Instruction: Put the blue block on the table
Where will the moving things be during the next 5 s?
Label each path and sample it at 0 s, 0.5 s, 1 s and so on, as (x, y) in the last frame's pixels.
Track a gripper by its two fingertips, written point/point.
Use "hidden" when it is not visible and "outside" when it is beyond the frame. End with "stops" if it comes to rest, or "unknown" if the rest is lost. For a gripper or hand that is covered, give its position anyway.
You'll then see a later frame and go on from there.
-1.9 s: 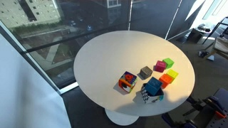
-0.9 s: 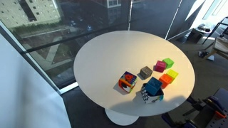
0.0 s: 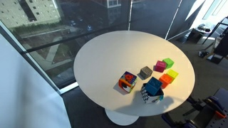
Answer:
gripper: (227, 50)/(215, 62) (208, 61)/(197, 72) (205, 64)/(194, 75) (204, 64)/(194, 76) (197, 67)/(187, 79) (185, 70)/(174, 81) (173, 72)/(161, 83) (167, 75)/(156, 86) (163, 77)/(152, 88) (160, 77)/(150, 88) (157, 81)/(150, 87)

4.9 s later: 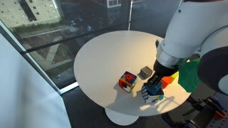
blue block: (154, 85) (155, 79) (156, 72) (156, 68) (156, 65) (157, 64) (159, 64) (159, 67) (158, 70) stops
gripper: (157, 81)/(151, 87) (157, 76)/(151, 81) (160, 68)/(153, 72) (161, 65)/(153, 68) (160, 63)/(152, 65) (161, 61)/(154, 63) (163, 62)/(155, 63) (164, 61)/(154, 63) (168, 60)/(155, 63) (178, 60)/(163, 65) (191, 57)/(175, 64)

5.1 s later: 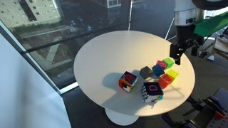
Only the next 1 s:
gripper: (194, 56)/(179, 63) (202, 47)/(188, 57) (209, 40)/(198, 50)

